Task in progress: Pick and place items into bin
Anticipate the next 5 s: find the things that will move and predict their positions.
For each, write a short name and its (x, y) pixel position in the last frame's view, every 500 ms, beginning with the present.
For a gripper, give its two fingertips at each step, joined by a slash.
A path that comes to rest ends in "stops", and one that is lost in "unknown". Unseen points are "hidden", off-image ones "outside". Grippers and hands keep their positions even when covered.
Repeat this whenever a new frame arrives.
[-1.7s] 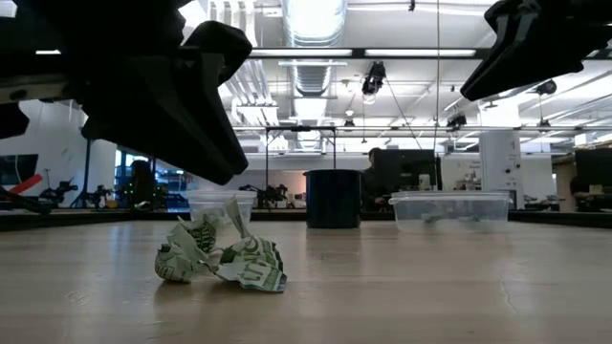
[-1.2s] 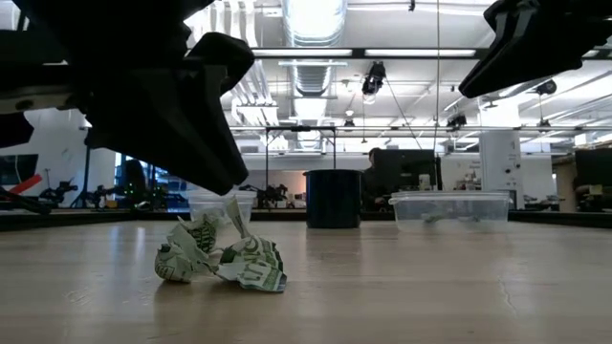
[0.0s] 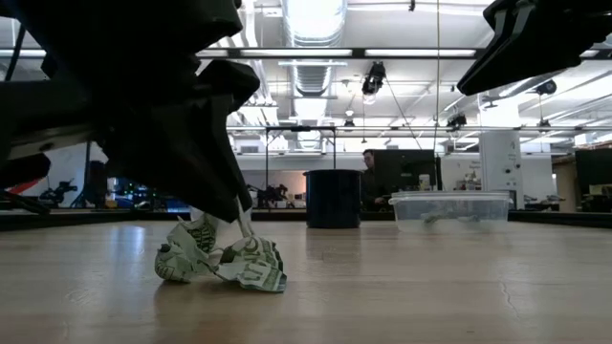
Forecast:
folded green banknote: (245, 222) (237, 200) (229, 179) (221, 158) (218, 177) (220, 181) (220, 195) (220, 216) stops
robot's left gripper: (241, 207)/(234, 213) (255, 180)/(255, 180) (246, 135)/(246, 135) (215, 145)/(215, 145) (212, 167)/(212, 167) (216, 171)/(216, 171) (215, 171)/(215, 172) (225, 155)/(224, 161) (203, 114)/(198, 116) (201, 128)/(191, 133) (190, 187)/(176, 195)
robot's right gripper: (463, 92)/(460, 90) (462, 91)/(460, 90) (462, 91)/(459, 90) (462, 91)/(459, 90) (462, 92)/(460, 90) (462, 92)/(459, 90) (462, 92)/(459, 90) (461, 79)/(457, 79) (402, 59)/(395, 58) (419, 85)/(413, 84) (431, 96)/(423, 94)

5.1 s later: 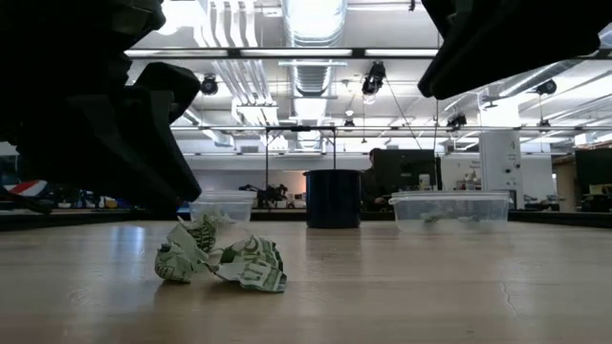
small crumpled green banknote: (199, 235) (199, 235) (222, 234) (237, 234) (239, 232) (241, 232) (244, 231) (246, 231) (249, 226) (251, 197) (249, 177)
robot's left gripper: (190, 195)/(176, 204) (185, 204)/(170, 213) (193, 201)/(180, 210) (204, 224)/(192, 236) (222, 200)/(206, 218) (238, 207)/(222, 223) (248, 209)/(233, 224) (244, 219)/(234, 229) (242, 223)/(240, 225) (245, 219)/(245, 219) (247, 139)/(247, 139)

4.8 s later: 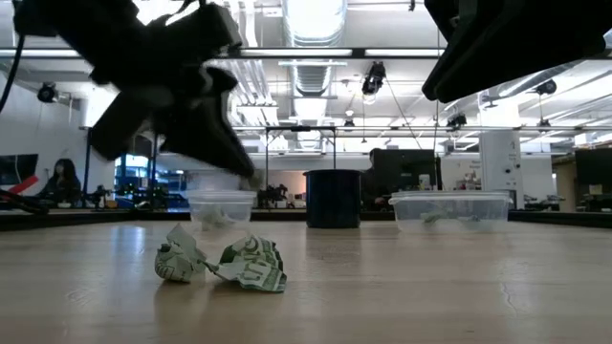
small crumpled green banknote: (252, 180) (245, 174) (237, 168) (234, 183) (232, 217) stops
robot's left gripper: (247, 172)/(247, 172) (248, 118)/(248, 118) (236, 160)/(236, 161) (230, 171)/(230, 172) (227, 157)/(226, 160) (199, 112)/(195, 113) (185, 102)/(181, 102) stops
robot's right gripper: (436, 99)/(428, 98) (443, 113)/(435, 111) (423, 109)/(417, 106) (420, 82)/(414, 80) (420, 64)/(412, 64) (341, 103)/(330, 104) (269, 203)/(262, 202) (279, 215)/(261, 214) (257, 242)/(231, 239) (259, 236)/(233, 235) (266, 256)/(246, 251)

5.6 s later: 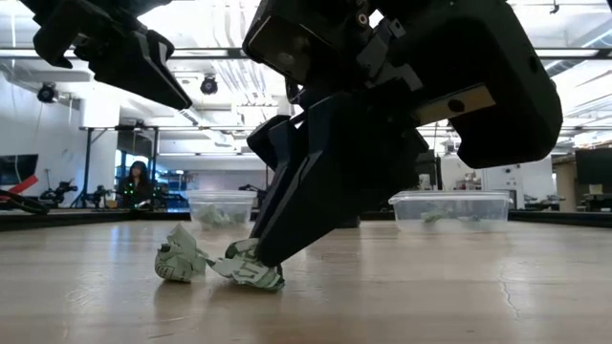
large crumpled green banknote: (249, 266) (294, 229) (350, 182) (405, 136) (422, 157) (432, 177) (434, 197) (436, 217) stops
robot's left gripper: (188, 103)/(184, 104) (188, 103)/(184, 104) (187, 105)/(183, 105) (187, 105)/(183, 106) (189, 106)/(185, 106) (193, 103)/(189, 103) (193, 103)/(189, 104) (193, 103)/(189, 104) (191, 102)/(186, 102) (200, 85)/(188, 85) (196, 160)/(176, 169)
robot's right gripper: (261, 257)/(256, 255) (292, 232)/(289, 231) (339, 135)/(337, 135) (412, 131)/(411, 130) (439, 162)/(439, 161) (437, 166)/(438, 163) (428, 156)/(428, 151) (395, 97)/(391, 99) (353, 91)/(345, 92) (375, 83)/(367, 86) (419, 69)/(412, 73)

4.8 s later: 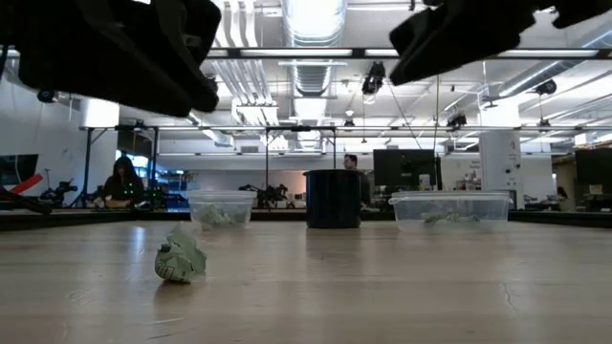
balled-up green banknote: (180, 256) (180, 256) (179, 257) (182, 256) (183, 256) (194, 247) (222, 211) (225, 185) (229, 159) (233, 174) (224, 213)
robot's left gripper: (209, 105)/(191, 109) (197, 181)/(175, 192) (181, 226)/(158, 241) (188, 222)/(164, 236) (189, 228)/(164, 242) (185, 250)/(176, 256) (208, 200)/(208, 201) (208, 125)/(208, 125) (221, 140)/(221, 140) (225, 166)/(225, 166) (219, 172)/(219, 175)
robot's right gripper: (400, 78)/(391, 81) (437, 47)/(429, 52) (439, 47)/(431, 52) (439, 47)/(431, 51) (438, 45)/(430, 50) (437, 43)/(430, 48) (437, 43)/(430, 48) (436, 45)/(428, 49) (433, 47)/(426, 50) stops

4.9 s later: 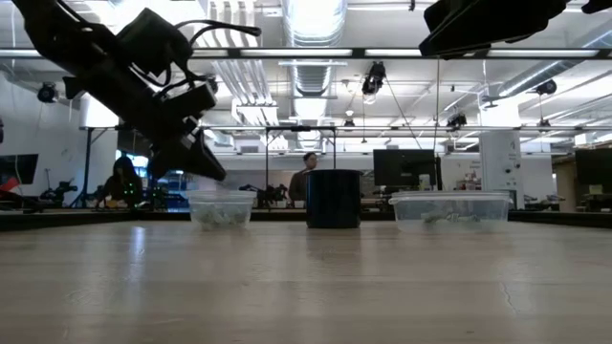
robot's left gripper: (221, 171)/(221, 172) (242, 122)/(243, 125) (236, 24)/(237, 24) (223, 62)/(222, 62) (187, 63)/(184, 61) (170, 59)/(166, 55) (158, 49)/(153, 45) (150, 58)/(145, 55) (153, 95)/(147, 93) (154, 109)/(148, 107) (154, 115)/(148, 114)
robot's right gripper: (430, 50)/(423, 52) (408, 13)/(403, 16) outside (445, 53)/(443, 54) (459, 72)/(457, 74) (472, 80)/(470, 82) (475, 77)/(473, 79) (475, 78)/(472, 81) (474, 85)/(472, 87) stops

